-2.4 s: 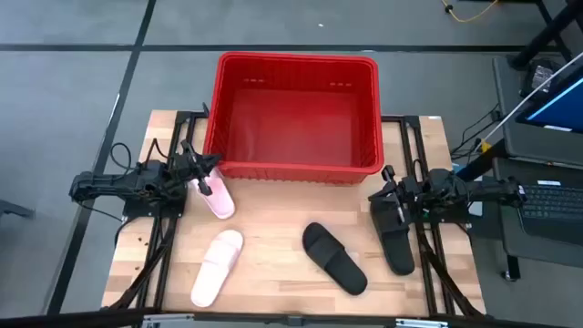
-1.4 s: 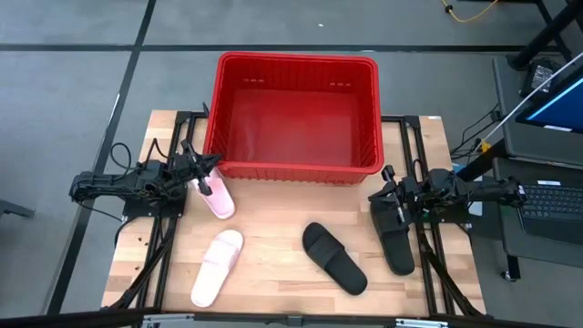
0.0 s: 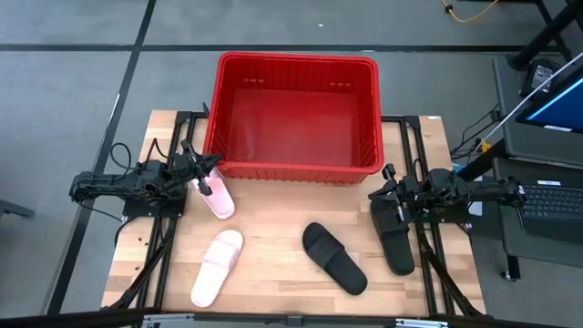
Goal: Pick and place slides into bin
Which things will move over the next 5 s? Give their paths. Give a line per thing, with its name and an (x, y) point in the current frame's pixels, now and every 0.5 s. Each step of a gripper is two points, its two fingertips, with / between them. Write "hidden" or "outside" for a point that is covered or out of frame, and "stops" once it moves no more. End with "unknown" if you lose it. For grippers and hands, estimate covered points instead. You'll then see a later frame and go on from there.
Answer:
robot's left gripper: (223, 155)/(223, 155) (223, 155)/(223, 155) (222, 168)/(222, 168) (219, 166)/(219, 167) (231, 175)/(231, 176) (232, 200)/(232, 200) (236, 222)/(236, 223) (234, 227)/(234, 228) (239, 203)/(239, 203) (239, 208)/(238, 208) (234, 223)/(234, 223)
robot's right gripper: (369, 198)/(369, 196) (368, 188)/(368, 186) (368, 187)/(368, 185) (375, 186)/(375, 184) (363, 192)/(362, 191) (352, 219)/(351, 217) (333, 234)/(332, 232) (329, 236)/(328, 234) (329, 236)/(328, 234) (323, 222)/(322, 220) (318, 203)/(318, 203)

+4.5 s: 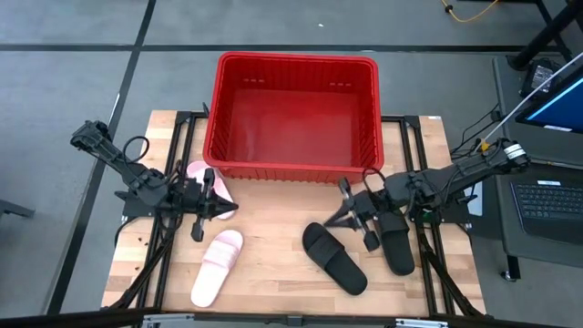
robot's left gripper: (239, 208)/(238, 208) (234, 223)/(234, 223) (238, 207)/(238, 207) (238, 204)/(238, 204) (238, 207)/(237, 207) (239, 201)/(239, 201) (239, 199)/(239, 199) (233, 206)/(233, 206) (229, 213)/(229, 213) stops
robot's right gripper: (323, 222)/(322, 220) (318, 203)/(318, 203) (317, 205)/(317, 203) (317, 207)/(317, 204) (318, 213)/(318, 210) (318, 213)/(318, 212) (317, 209)/(317, 209) (317, 210)/(317, 209) (317, 209)/(317, 209) (317, 208)/(316, 206) (322, 209)/(321, 207)

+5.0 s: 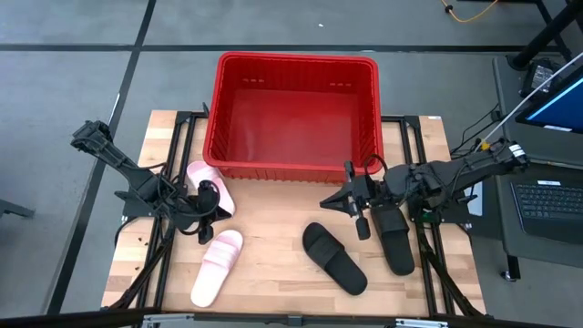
black slide sandal: (334, 259) (334, 259) (334, 259) (334, 259) (334, 259) (334, 258) (333, 258) (333, 258) (332, 258) (329, 255) (321, 251)
robot's left gripper: (231, 216)/(231, 216) (238, 216)/(238, 216) (245, 216)/(245, 217) (244, 216)/(244, 216) (244, 218)/(244, 220) (252, 219)/(250, 229) (254, 221)/(252, 232) stops
robot's right gripper: (322, 209)/(321, 207) (345, 231)/(345, 230) (354, 243)/(354, 243) (345, 244)/(346, 243) (340, 251)/(342, 242) (343, 256)/(344, 246) (338, 253)/(339, 242) (334, 257)/(336, 246) (334, 255)/(335, 245) (333, 249)/(334, 248) (328, 243)/(328, 243)

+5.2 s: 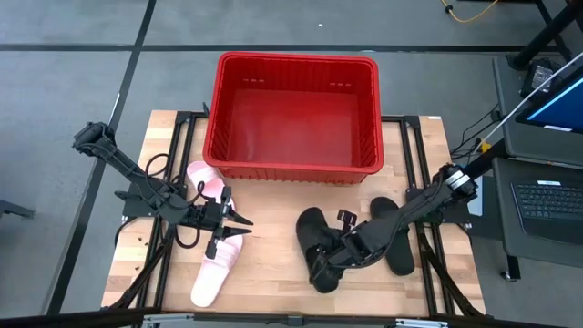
black slide sandal: (318, 250) (311, 240) (301, 223) (292, 207) (292, 201) (291, 196) (290, 195) (289, 192) (290, 197) stops
robot's left gripper: (253, 226)/(252, 231) (254, 221)/(253, 227) (255, 207)/(254, 218) (267, 193)/(267, 207) (282, 187)/(283, 200) (287, 186)/(288, 199) (286, 181)/(287, 194) (281, 174)/(282, 187) (282, 178)/(282, 188) (276, 194)/(275, 204) (268, 208)/(267, 218)
robot's right gripper: (327, 241)/(327, 241) (318, 233)/(318, 233) (309, 213)/(309, 213) (302, 192)/(302, 192) (301, 186)/(301, 186) (301, 184)/(301, 184) (299, 184)/(299, 184) stops

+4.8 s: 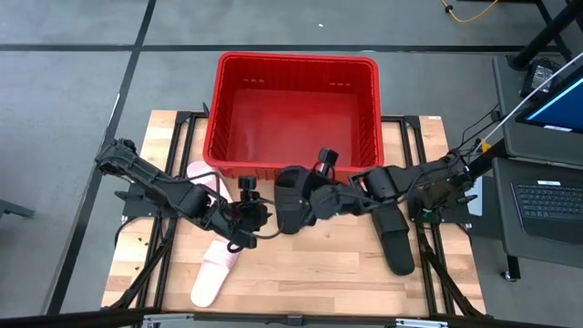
black slide sandal: (291, 200) (291, 200) (291, 200) (291, 200) (291, 200) (291, 200) (290, 200) (289, 200) (287, 204) (290, 218) (293, 211)
robot's left gripper: (271, 203)/(271, 214) (272, 208)/(272, 218) (294, 225)/(294, 234) (295, 212)/(297, 221) (293, 209)/(293, 217) (292, 201)/(293, 209) (293, 202)/(293, 208) (290, 200)/(290, 205) (290, 206)/(290, 206) (291, 210)/(291, 210) (297, 207)/(297, 207)
robot's right gripper: (292, 179)/(292, 179) (300, 191)/(300, 191) (321, 235)/(321, 235) (324, 244)/(324, 244) (326, 242)/(326, 242) (326, 242)/(326, 242) (326, 242)/(326, 242) (326, 242)/(326, 242) (326, 242)/(326, 242) (326, 242)/(326, 242) (325, 235)/(325, 235)

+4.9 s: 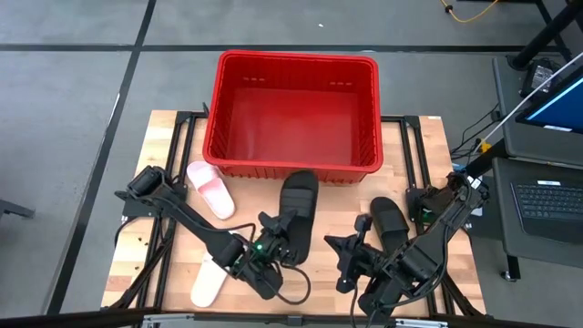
black slide sandal: (296, 217) (283, 188) (271, 159) (242, 126) (232, 128) (255, 137) (264, 127) (263, 106) (257, 110) (251, 110) (250, 112)
robot's left gripper: (297, 210)/(297, 210) (293, 186)/(293, 186) (268, 144)/(268, 144) (235, 114)/(236, 114) (225, 115)/(225, 115) (242, 129)/(242, 129) (261, 103)/(261, 103) (259, 87)/(259, 87) (256, 95)/(256, 95) (248, 92)/(248, 92) (250, 98)/(250, 98)
robot's right gripper: (326, 237)/(326, 237) (320, 220)/(320, 220) (330, 181)/(330, 181) (326, 152)/(326, 152) (300, 129)/(300, 129) (303, 112)/(303, 112) (304, 109)/(304, 109) (305, 104)/(305, 104) (307, 104)/(307, 104) stops

